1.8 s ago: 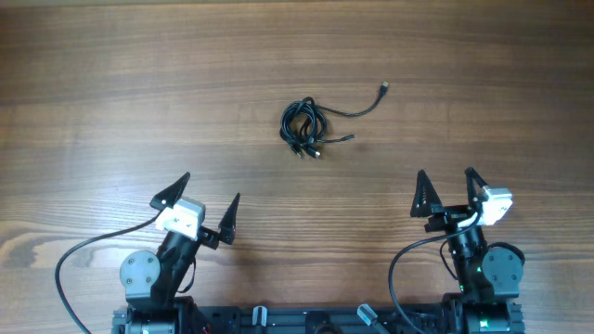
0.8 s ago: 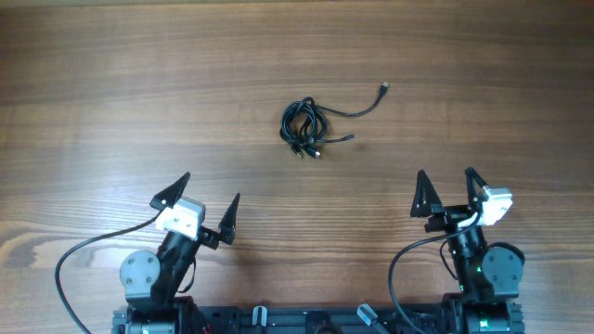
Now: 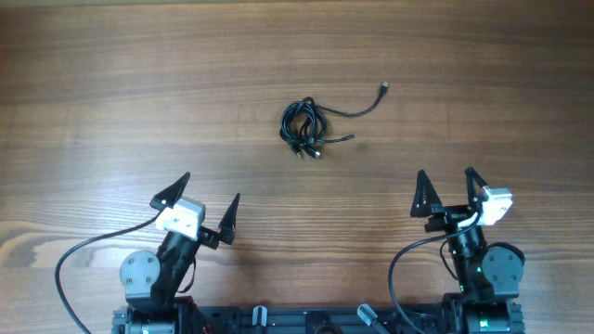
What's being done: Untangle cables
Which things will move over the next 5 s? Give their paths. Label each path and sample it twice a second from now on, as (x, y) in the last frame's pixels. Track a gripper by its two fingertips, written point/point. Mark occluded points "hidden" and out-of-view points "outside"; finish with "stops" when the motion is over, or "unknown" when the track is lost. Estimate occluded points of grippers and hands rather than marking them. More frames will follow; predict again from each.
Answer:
long black cable: (314, 120) (314, 120) (314, 120) (314, 120) (314, 120) (314, 120) (314, 120) (314, 120) (314, 120) (314, 120) (301, 78)
short black cable: (306, 129) (306, 129) (306, 129) (306, 129) (306, 129) (306, 129) (306, 129) (306, 129) (306, 129) (306, 129) (300, 86)
robot's left gripper: (189, 174)/(236, 193) (189, 174)/(236, 193) (194, 176)/(240, 196) (193, 175)/(237, 191) (191, 158)/(235, 174) (206, 112)/(243, 121) (208, 86)/(242, 83) (257, 98)/(284, 95) (277, 113)/(294, 110) (282, 124)/(292, 122) (276, 84)/(277, 83)
robot's right gripper: (422, 172)/(467, 169) (422, 172)/(467, 169) (422, 170)/(452, 168) (412, 175)/(447, 167) (405, 179)/(443, 164) (388, 151)/(421, 137) (399, 95)/(441, 88) (399, 106)/(438, 105) (399, 106)/(439, 106) (400, 106)/(439, 106) (395, 98)/(432, 103)

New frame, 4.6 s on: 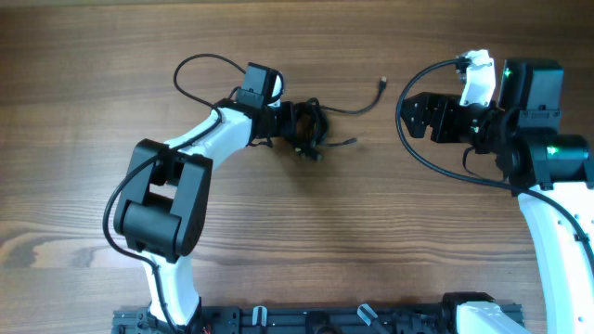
long black cable: (316, 119) (298, 67) (310, 58) (324, 65) (327, 74) (323, 82) (335, 98) (382, 163) (340, 129) (334, 122) (337, 124)
short black cable: (310, 130) (297, 76) (314, 65) (327, 72) (330, 80) (327, 87) (337, 104) (382, 164) (337, 132) (330, 125) (334, 127)
robot's left gripper: (292, 123)/(293, 123) (274, 76)/(275, 74) (305, 87)/(305, 85) (322, 98)/(322, 96) (323, 100)/(323, 99) (327, 114)/(327, 113) (333, 120)/(333, 119) (264, 122)/(264, 122) (284, 118)/(285, 117) (309, 115)/(325, 110) (313, 116)/(323, 114)
robot's right gripper: (400, 106)/(439, 107) (385, 98)/(421, 102) (319, 105)/(343, 105) (328, 93)/(346, 93) (343, 100)/(347, 101) (347, 94)/(354, 95) (363, 106)/(364, 107) (383, 150)/(384, 150) (353, 130)/(375, 131) (379, 120)/(404, 127) (380, 121)/(404, 126)

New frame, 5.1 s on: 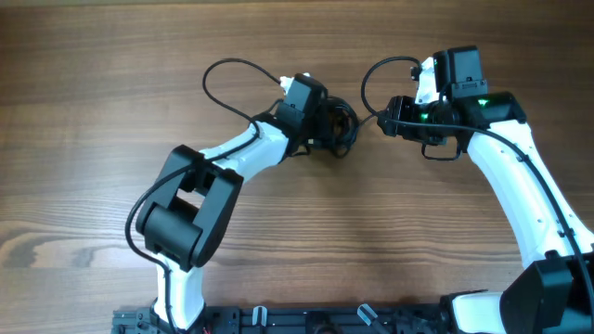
long black cable: (338, 124) (345, 118) (342, 103) (335, 98) (324, 99) (321, 99) (329, 78) (321, 59) (332, 79) (339, 82) (324, 103)
short black cable: (335, 127) (343, 122) (340, 108) (333, 103) (323, 103) (319, 104) (324, 79) (315, 57) (328, 75) (337, 78) (327, 106)
robot's left gripper: (317, 120)/(325, 118) (327, 108)/(327, 108) (326, 91)/(326, 90) (322, 87)/(322, 87) (308, 87)/(308, 87) (312, 98)/(312, 97) (300, 67)/(300, 66) (292, 43)/(292, 43) (313, 65)/(313, 64) (328, 66)/(328, 65) (305, 62)/(305, 62)
robot's right gripper: (380, 121)/(403, 126) (363, 125)/(381, 126) (351, 96)/(364, 98) (357, 90)/(370, 94) (325, 93)/(344, 91) (312, 106)/(318, 104) (345, 122)/(345, 122) (333, 135)/(354, 138) (324, 81)/(349, 71) (334, 84)/(351, 72) (327, 94)/(329, 93)

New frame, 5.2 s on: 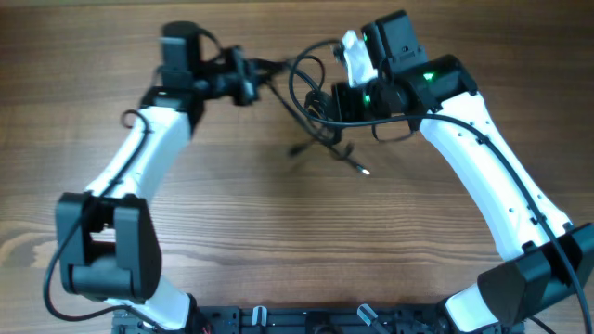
long black cable: (317, 111) (307, 113) (310, 160) (294, 139) (302, 136) (303, 136) (298, 122) (294, 109) (296, 103) (298, 91) (292, 110)
short black cable: (322, 119) (315, 117) (314, 165) (296, 142) (293, 136) (293, 135) (293, 122) (293, 108) (299, 106) (308, 107) (319, 140)
robot's left gripper: (277, 65)/(277, 64) (248, 99)/(248, 99) (268, 129)/(268, 128) (267, 115)/(283, 91) (270, 132)/(281, 124) (294, 163)/(304, 150) (290, 139)/(290, 139) (282, 58)/(282, 58) (287, 44)/(288, 44) (276, 27)/(276, 27) (174, 86)/(174, 86)
robot's right gripper: (330, 115)/(332, 115) (374, 119)/(374, 119) (320, 123)/(342, 118) (298, 131)/(326, 118) (339, 98)/(379, 93) (356, 99)/(396, 97) (355, 99)/(395, 98) (321, 99)/(351, 95) (301, 94)/(323, 88) (327, 86)/(327, 86) (386, 75)/(386, 75)

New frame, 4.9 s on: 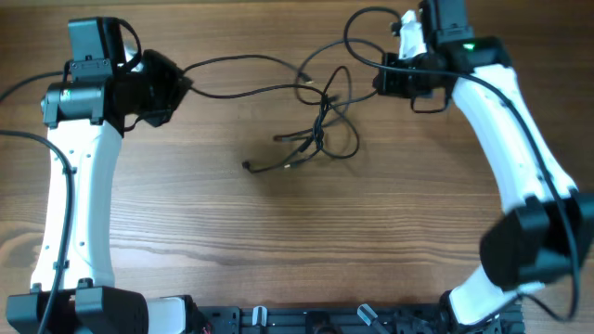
long black cable: (292, 107) (291, 133) (283, 133) (283, 133) (288, 130) (293, 127) (294, 126) (294, 126) (292, 123) (301, 127) (305, 130)
short black cable: (323, 135) (291, 171) (286, 171) (284, 171) (284, 171) (284, 171) (284, 171) (286, 171) (292, 132) (304, 120) (314, 114)
robot's left gripper: (188, 83)/(188, 83) (119, 98)/(119, 98) (192, 82)/(192, 82) (250, 88)/(253, 86) (250, 77)/(277, 44) (204, 96)/(228, 60) (202, 96)/(228, 57) (202, 98)/(229, 59) (209, 101)/(236, 63) (225, 103)/(254, 68) (229, 101)/(260, 68)
robot's right gripper: (378, 82)/(378, 82) (461, 54)/(461, 54) (411, 66)/(411, 66) (373, 88)/(375, 89) (340, 118)/(376, 116) (287, 129)/(300, 118) (292, 145)/(302, 131) (290, 135)/(290, 135) (294, 75)/(295, 74) (336, 51)/(337, 51) (341, 79)/(341, 79)

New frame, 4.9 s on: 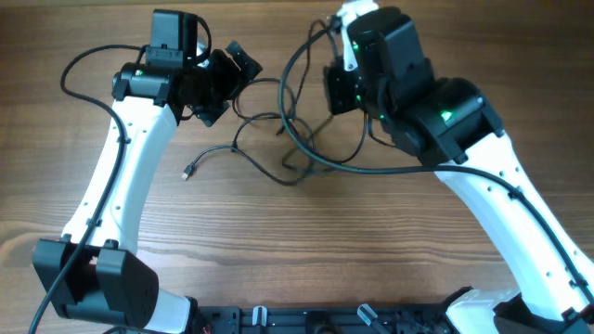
short black cable: (310, 121) (328, 89) (378, 74) (498, 65) (552, 60) (553, 80) (557, 89) stops
robot's left gripper: (229, 102)/(260, 68) (229, 99)/(260, 65) (230, 98)/(259, 66) (265, 93)/(298, 66) (273, 96)/(310, 71) (271, 91)/(308, 66) (237, 100)/(272, 69) (201, 104)/(235, 73) (206, 103)/(240, 72) (207, 104)/(241, 72) (261, 141)/(290, 133)
robot's right gripper: (335, 66)/(336, 66) (343, 33)/(343, 33) outside outside outside outside (462, 5)/(496, 30) (372, 90)/(398, 95) (356, 125)/(357, 125) (353, 100)/(353, 100) (361, 102)/(361, 102)

